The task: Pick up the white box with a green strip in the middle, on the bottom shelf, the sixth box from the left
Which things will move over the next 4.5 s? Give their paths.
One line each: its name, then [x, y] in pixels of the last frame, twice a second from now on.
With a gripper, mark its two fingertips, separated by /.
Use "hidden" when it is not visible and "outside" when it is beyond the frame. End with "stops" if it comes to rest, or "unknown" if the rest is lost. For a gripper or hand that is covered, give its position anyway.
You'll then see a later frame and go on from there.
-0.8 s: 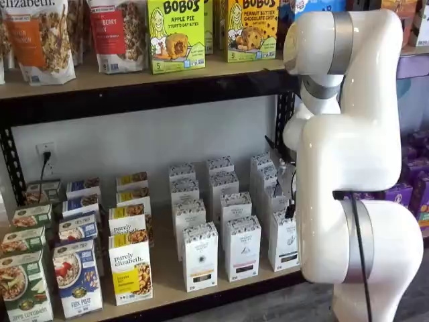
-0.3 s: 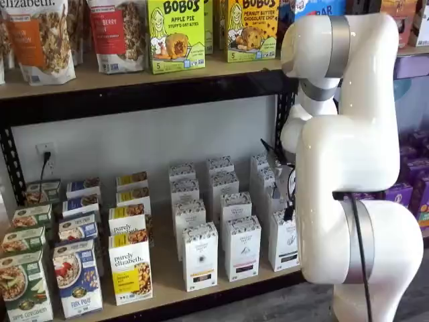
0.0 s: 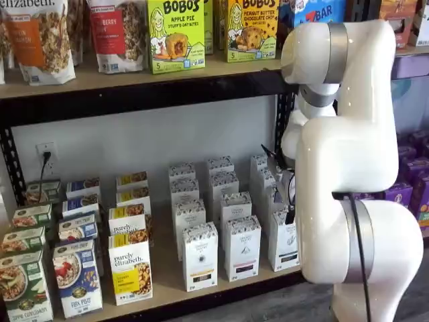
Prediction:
white box with green strip: [286, 240] [286, 240] [286, 240] [286, 240] [286, 240] [286, 240] [286, 240] [286, 241] [286, 243] [282, 249]
robot gripper: [273, 206]/[306, 201] [274, 211]/[306, 205] [274, 215]/[306, 210] [274, 220]/[306, 215] [273, 225]/[305, 219] [272, 226]/[303, 221] [272, 226]/[301, 221] [272, 227]/[301, 221] [271, 229]/[300, 223] [267, 233]/[297, 228]

